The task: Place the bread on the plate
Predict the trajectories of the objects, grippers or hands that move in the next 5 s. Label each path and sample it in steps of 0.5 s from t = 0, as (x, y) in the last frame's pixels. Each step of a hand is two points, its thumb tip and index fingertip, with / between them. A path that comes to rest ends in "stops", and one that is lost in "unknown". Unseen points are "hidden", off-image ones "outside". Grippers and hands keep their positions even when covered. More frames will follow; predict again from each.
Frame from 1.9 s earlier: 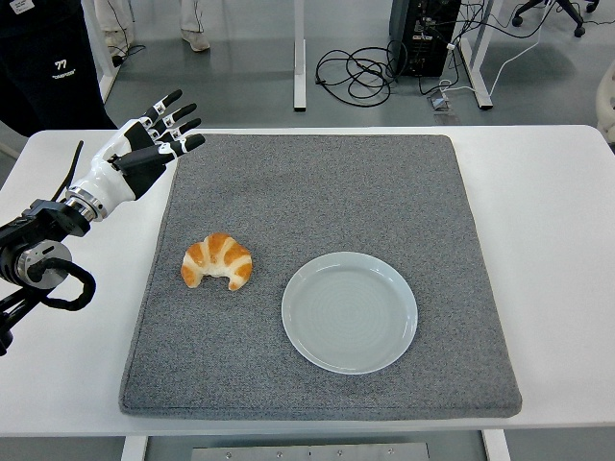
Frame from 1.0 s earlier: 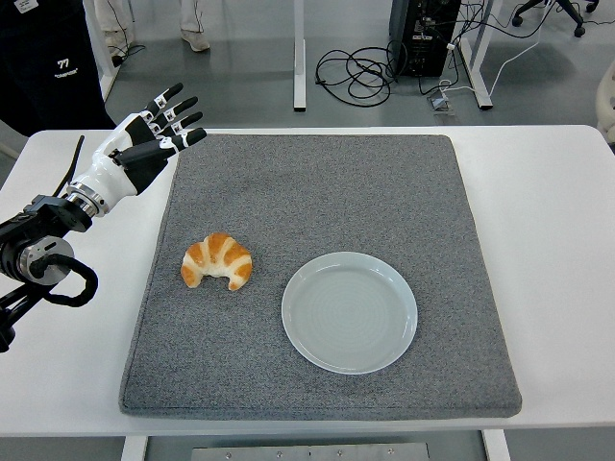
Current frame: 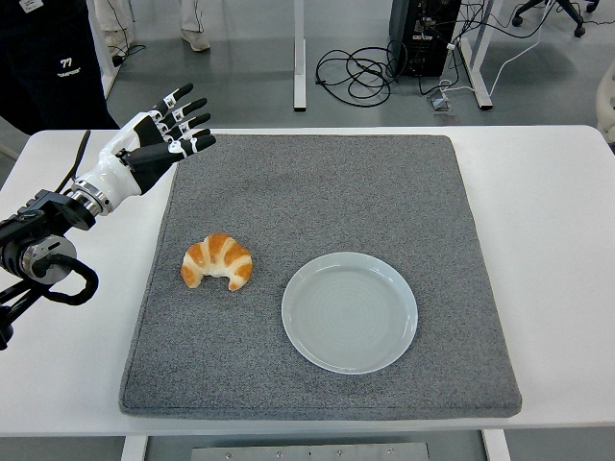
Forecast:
croissant bread: (217, 260) (217, 260) (217, 260) (217, 260) (217, 260) (217, 260) (217, 260) (217, 260) (218, 259) (219, 253) (220, 241)
white and black robot hand: (214, 139)/(192, 85) (211, 137)/(199, 61) (191, 200)/(206, 105) (181, 247)/(217, 160) (189, 266)/(223, 186) (209, 275)/(237, 198) (218, 281)/(244, 204) (222, 281)/(246, 205) (228, 280)/(251, 210) (232, 272)/(253, 228) (232, 258)/(250, 229)

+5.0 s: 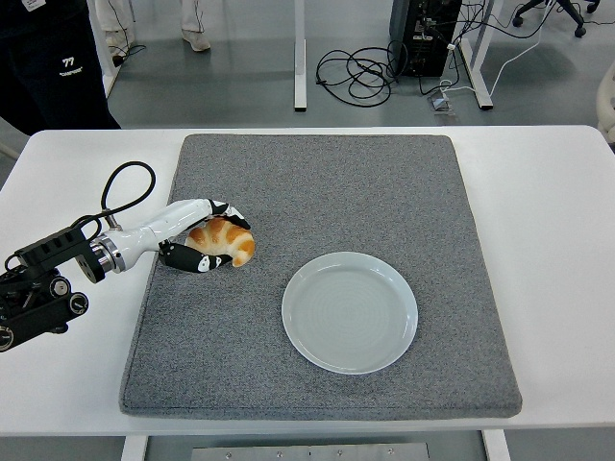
croissant bread: (220, 241) (227, 219) (290, 140) (339, 161) (362, 230) (359, 291) (349, 308) (341, 310) (340, 306) (341, 302) (344, 297)
white and black robot hand: (232, 258)/(250, 229) (238, 236)/(256, 205) (302, 159)/(323, 126) (349, 182)/(375, 150) (369, 251)/(399, 224) (365, 311)/(398, 289) (354, 327)/(387, 307) (347, 329)/(378, 308) (346, 324)/(375, 302) (348, 320)/(379, 291) (350, 315)/(389, 257)

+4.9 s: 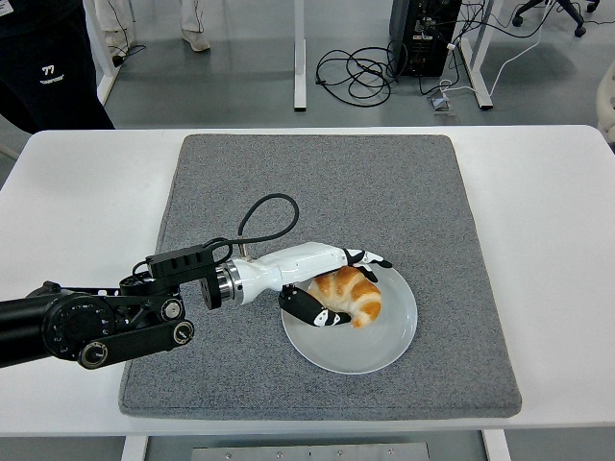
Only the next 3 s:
white and black robot hand: (351, 318)/(391, 266) (346, 303)/(383, 225) (332, 252)/(351, 158) (295, 189)/(292, 97) (249, 147)/(234, 65) (200, 121)/(183, 54) (183, 119)/(158, 68)

